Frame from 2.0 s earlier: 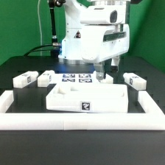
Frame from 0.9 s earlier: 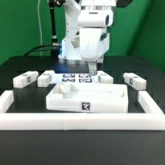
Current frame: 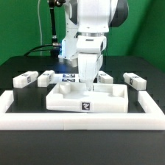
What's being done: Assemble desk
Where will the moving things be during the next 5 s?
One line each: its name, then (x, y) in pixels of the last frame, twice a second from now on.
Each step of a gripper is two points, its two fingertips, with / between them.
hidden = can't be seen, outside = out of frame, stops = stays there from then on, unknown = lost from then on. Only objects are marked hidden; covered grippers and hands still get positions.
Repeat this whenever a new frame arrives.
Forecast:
white square tabletop: (88, 97) (88, 97) (86, 97) (86, 97) (98, 100) (102, 101) (105, 103) stops
gripper: (90, 91)/(93, 84) (91, 91)/(92, 88) (91, 90)/(92, 89) (91, 90)/(92, 89) (96, 93)/(96, 92) (96, 94)/(95, 93) (100, 97)/(100, 96) (102, 97)/(101, 97) (101, 99)/(101, 95) (102, 100)/(100, 94) (109, 88)/(111, 84)

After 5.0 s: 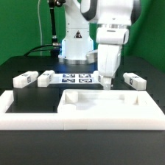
gripper: (109, 88)/(111, 84) (124, 82)/(133, 79) (133, 77)/(149, 75) (134, 77)/(149, 74) (133, 76)/(150, 74) (135, 78)/(154, 77) (133, 78)/(152, 77) (134, 79)/(153, 78) (128, 82)/(147, 82) (129, 84)/(146, 84) (133, 84)/(142, 84)

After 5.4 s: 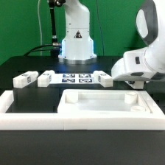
white table leg: (134, 80) (133, 69) (132, 57) (130, 56) (129, 59) (133, 63) (141, 65) (139, 71) (138, 78) (140, 82) (143, 86)
gripper: (133, 83)/(142, 83) (123, 62)/(133, 62) (129, 56)/(140, 55) (124, 35)/(136, 33) (124, 44)/(136, 43) (126, 47)/(138, 46) (134, 47)/(147, 46) (134, 53)/(147, 53) (132, 62)/(145, 62) (135, 64)/(148, 63) (137, 71)/(150, 71)

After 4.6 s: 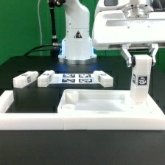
white table leg: (141, 82) (144, 87) (144, 88) (143, 87) (143, 87) (143, 87) (143, 87) (143, 87) (141, 88) stops
gripper: (135, 65)/(148, 65) (138, 72)/(151, 71) (138, 71)/(151, 71) (131, 72)/(158, 71) (130, 73)/(159, 72) (136, 70)/(163, 68) (128, 70)/(157, 69) (125, 69)/(154, 68) (133, 69)/(147, 69) (136, 69)/(147, 71) (140, 69)/(146, 72)

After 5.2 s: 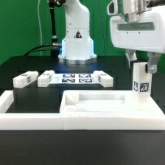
gripper: (138, 69)/(148, 71) (130, 67)/(157, 68) (132, 71)/(162, 69) (138, 73)/(161, 72) (140, 73)/(154, 73) (137, 74)/(147, 75) (136, 74)/(146, 75) (127, 74)/(156, 74) (131, 75)/(158, 71) (136, 76)/(154, 74) (148, 75)/(148, 75)

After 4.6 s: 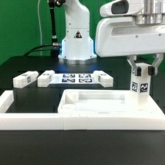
white table leg: (141, 88) (143, 88) (145, 87) (145, 87) (145, 87) (145, 87) (144, 88) (144, 88) (143, 89) stops
gripper: (140, 75)/(150, 75) (147, 75)/(147, 75) (145, 72)/(154, 72) (137, 73)/(163, 72) (141, 79)/(164, 78) (137, 78)/(154, 77) (140, 78)/(151, 78) (139, 78)/(152, 79) (139, 78)/(150, 80) (144, 78)/(148, 81) (145, 77)/(148, 81)

